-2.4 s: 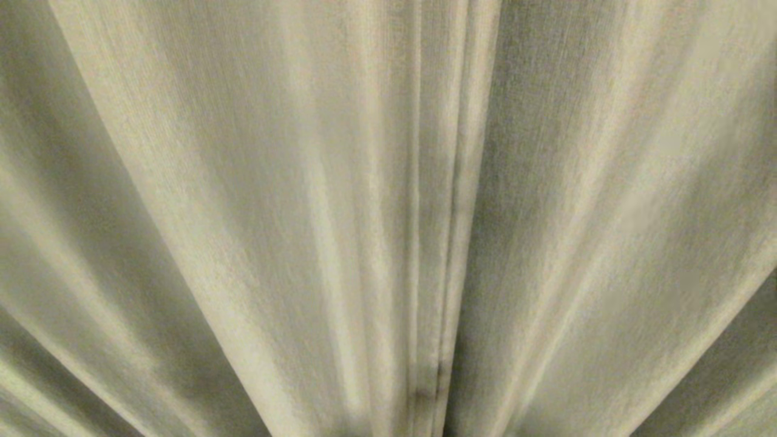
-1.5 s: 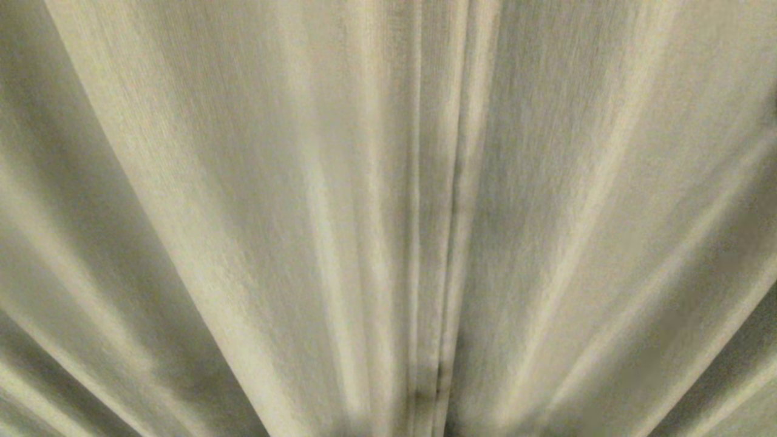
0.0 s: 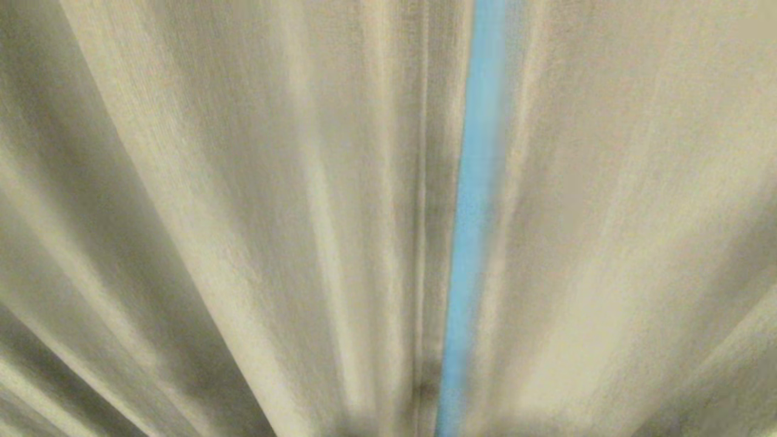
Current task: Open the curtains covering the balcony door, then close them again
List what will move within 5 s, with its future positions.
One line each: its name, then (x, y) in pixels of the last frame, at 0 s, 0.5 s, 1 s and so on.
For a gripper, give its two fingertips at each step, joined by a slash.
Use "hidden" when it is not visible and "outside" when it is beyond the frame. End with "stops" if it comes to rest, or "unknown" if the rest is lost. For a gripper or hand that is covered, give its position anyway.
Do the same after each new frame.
beige blackout curtain: (227, 216) (224, 216) (203, 220) (161, 246) (120, 272) (86, 299) (75, 328) (66, 360) (60, 371) (55, 381) (48, 391)
beige blackout curtain: (617, 222) (623, 222) (640, 227) (649, 235) (659, 243) (672, 254) (698, 303) (717, 358) (731, 381) (743, 401) (754, 418)
white sheer curtain: hidden (224, 214) (221, 214) (216, 213) (210, 212) (204, 211) (206, 211) stops

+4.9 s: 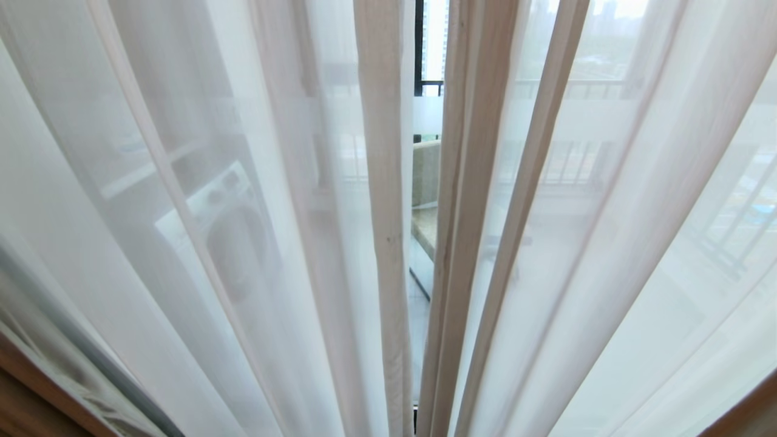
beige blackout curtain: (51, 388) (39, 399) (27, 408) (21, 414) (19, 416) (23, 414) (28, 411) (36, 405) (41, 401) stops
beige blackout curtain: (753, 416) (759, 422) (765, 426) (762, 425) (762, 425) (768, 429) hidden hidden hidden hidden hidden

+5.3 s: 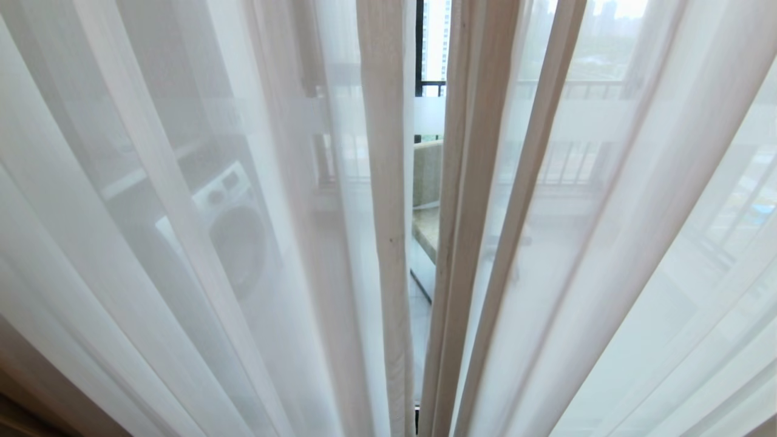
left gripper: outside outside outside outside outside outside outside outside outside (307, 3)/(218, 19) (372, 7)/(313, 19)

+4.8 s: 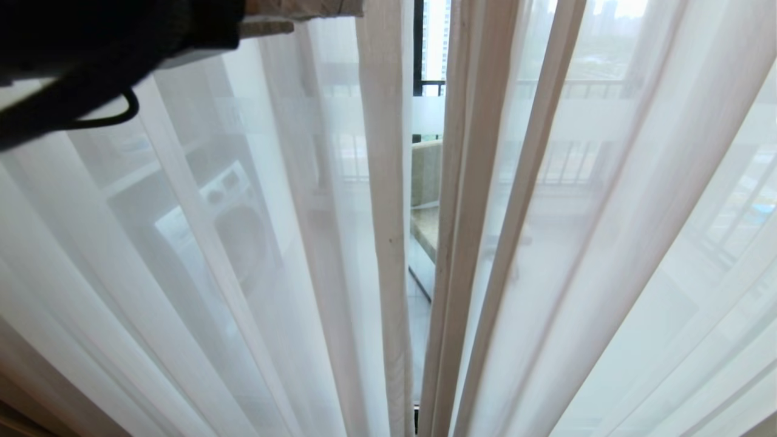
white sheer curtain: (211, 211) (211, 211) (211, 211) (210, 211) (209, 211) (207, 211) (195, 212) (175, 216) (157, 222) (146, 225) (139, 226)
left gripper: (361, 8)/(293, 27) (386, 5)/(340, 10) outside outside outside outside outside outside outside outside outside

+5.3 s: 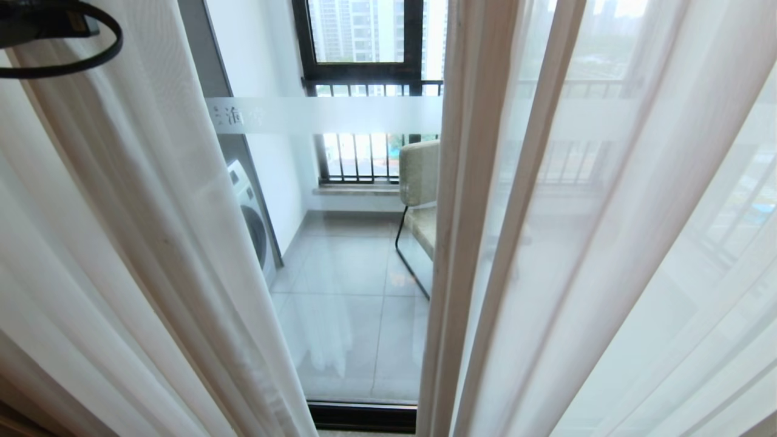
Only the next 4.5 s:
beige blackout curtain: (39, 402) (32, 407) (22, 416) (25, 416) (34, 408) (43, 400) (51, 391) stops
white sheer curtain: (135, 227) (137, 229) (137, 233) (129, 235) (119, 233) (121, 226) (131, 220) stops

